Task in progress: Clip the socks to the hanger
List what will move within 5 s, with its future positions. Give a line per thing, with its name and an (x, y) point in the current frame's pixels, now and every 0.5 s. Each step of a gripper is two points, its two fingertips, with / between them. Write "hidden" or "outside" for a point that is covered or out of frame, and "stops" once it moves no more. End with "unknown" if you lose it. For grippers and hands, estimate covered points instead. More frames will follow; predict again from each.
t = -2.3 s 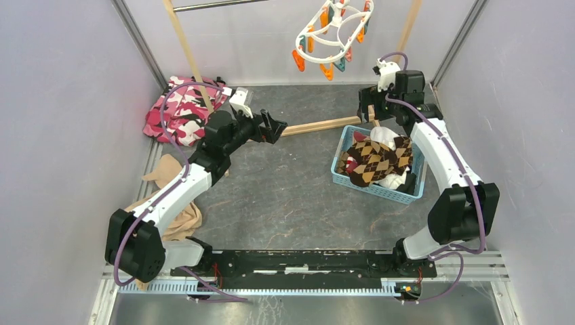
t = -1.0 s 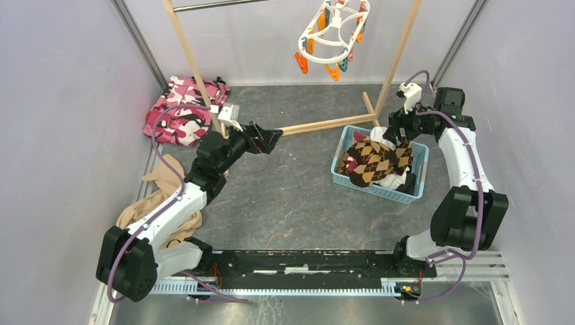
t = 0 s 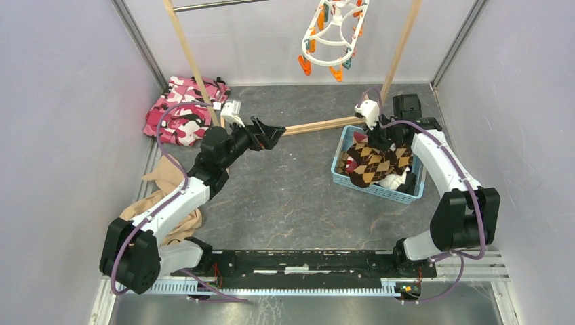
brown argyle sock: (368, 159) (366, 148) (364, 137) (354, 136) (346, 136) (334, 148) (319, 163) (315, 163) (315, 158) (321, 157) (317, 153)
robot's left gripper: (267, 127)/(284, 128) (277, 122)/(289, 132) (301, 124)/(310, 140) (322, 128)/(330, 146) (329, 130)/(330, 131) (320, 133)/(320, 133) (310, 146)/(310, 146) (310, 151)/(310, 151) (305, 150)/(307, 159) (292, 130)/(305, 154) (303, 121)/(309, 133)
robot's right gripper: (369, 144)/(369, 144) (387, 120)/(387, 120) (372, 115)/(372, 115) (351, 114)/(351, 114) (347, 116)/(347, 116) (341, 144)/(345, 120) (319, 152)/(319, 126) (311, 145)/(312, 134) (312, 138)/(312, 138) (319, 128)/(319, 128) (319, 123)/(319, 123)

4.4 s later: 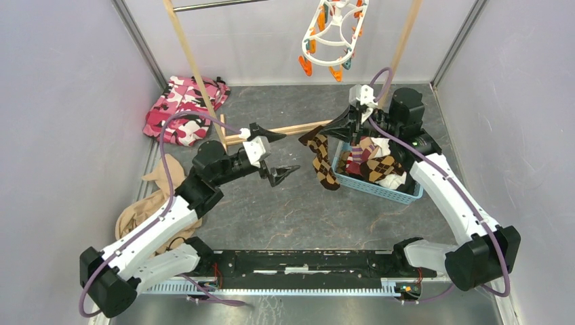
brown argyle sock: (322, 158) (318, 154) (315, 150) (315, 148) (317, 146) (313, 144) (305, 150) (302, 150) (299, 149) (294, 150) (285, 151)
robot's left gripper: (287, 136)/(300, 164) (303, 123)/(310, 137) (306, 121)/(310, 129) (305, 118)/(308, 126) (308, 118)/(310, 123) (309, 120)/(309, 120) (306, 125)/(306, 125) (300, 128)/(300, 128) (298, 125)/(298, 125) (299, 133)/(299, 133) (281, 133)/(281, 133)
robot's right gripper: (319, 130)/(319, 130) (318, 123)/(318, 123) (321, 119)/(321, 119) (323, 118)/(323, 118) (323, 118)/(323, 118) (324, 118)/(324, 118) (335, 115)/(340, 101) (333, 113)/(345, 88) (322, 110)/(339, 90) (261, 145)/(276, 122) (251, 137)/(268, 114)

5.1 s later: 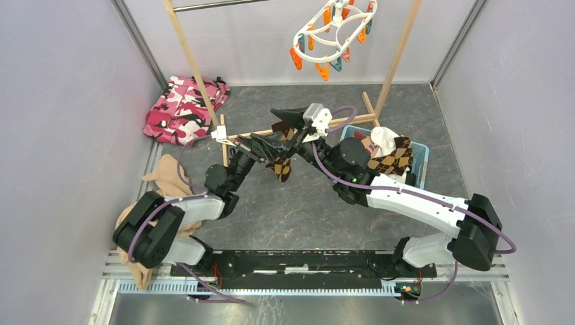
brown argyle sock: (282, 152) (282, 144) (282, 137) (290, 132) (294, 130) (286, 134) (287, 136) (285, 136) (285, 140) stops
robot's left gripper: (281, 131)/(281, 131) (280, 127)/(280, 127) (280, 113)/(280, 113) (290, 109)/(290, 109) (290, 108)/(290, 108) (287, 111)/(287, 111) (286, 114)/(286, 114) (284, 114)/(284, 114) (285, 117)/(285, 117) stops
robot's right gripper: (251, 133)/(270, 110) (246, 120)/(269, 96) (247, 113)/(272, 92) (258, 113)/(284, 97) (263, 76)/(296, 62) (312, 76)/(344, 70) (309, 73)/(332, 71) (311, 74)/(333, 71) (347, 83)/(374, 75) (336, 88)/(354, 75) (334, 78)/(349, 67)

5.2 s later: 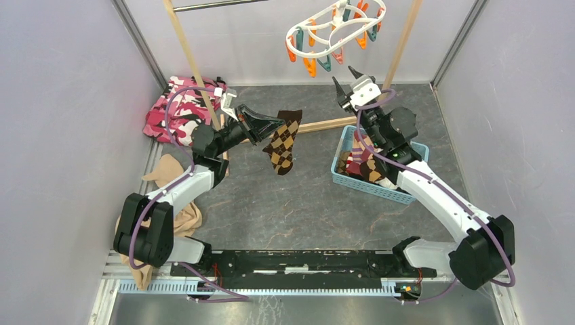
brown argyle sock: (283, 142) (283, 143) (283, 142) (283, 141) (282, 141) (283, 138) (283, 134) (291, 126) (304, 123) (304, 111) (308, 107)
white round clip hanger: (336, 32) (332, 33) (335, 32) (334, 32) (334, 32) (335, 32) (336, 32) (338, 30) (344, 29) (346, 29) (350, 29)
robot's left gripper: (284, 120)/(284, 120) (284, 120)/(284, 120) (285, 120)/(285, 120) (284, 119)/(284, 119) (283, 119)/(283, 119) (283, 119)/(283, 119) (283, 116)/(283, 116) (296, 104)/(296, 104) (306, 94)/(306, 94) (309, 93)/(309, 93) (304, 84)/(304, 84)
robot's right gripper: (334, 76)/(348, 66) (335, 68)/(349, 59) (333, 61)/(348, 52) (327, 59)/(343, 48) (322, 53)/(337, 43) (318, 48)/(331, 40) (319, 45)/(326, 41) (320, 43)/(327, 41) (321, 46)/(327, 47) stops

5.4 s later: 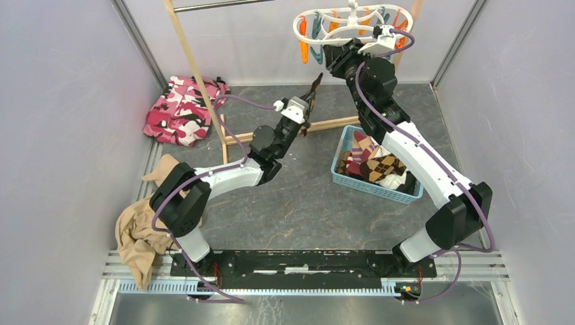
brown argyle sock: (311, 104) (326, 108) (322, 101) (322, 100) (324, 100) (326, 100) (326, 100) (328, 102) (324, 99) (324, 95) (323, 94)
robot's left gripper: (314, 90)/(314, 90) (324, 83)/(324, 83) (323, 78)/(323, 78) (324, 77)/(324, 77) (324, 75)/(324, 75) (326, 76)/(326, 76) (327, 75)/(327, 75) (331, 77)/(331, 77) (330, 77)/(330, 77) (327, 75)/(327, 75) (322, 71)/(322, 71)
robot's right gripper: (328, 45)/(333, 47) (331, 45)/(336, 47) (331, 45)/(336, 47) (330, 45)/(335, 47) (329, 46)/(334, 48) (329, 46)/(334, 49) (328, 47)/(333, 49) (328, 49)/(332, 51) (328, 49)/(333, 52) (323, 57)/(340, 64) (331, 51)/(352, 59)

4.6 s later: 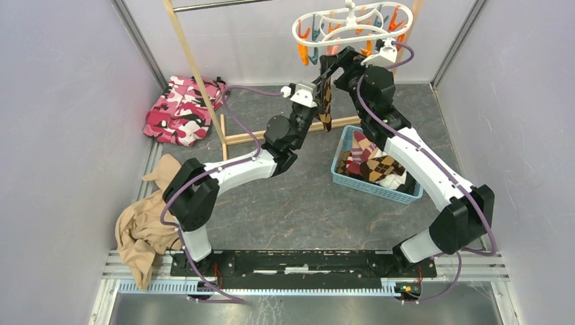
robot's right gripper: (324, 56)/(345, 65) (330, 51)/(351, 58) (332, 47)/(352, 53) (337, 39)/(352, 42) (323, 43)/(344, 42) (322, 46)/(342, 45) (316, 49)/(337, 47) (319, 48)/(339, 47) (322, 48)/(338, 48) (323, 48)/(336, 47) (320, 57)/(348, 55)

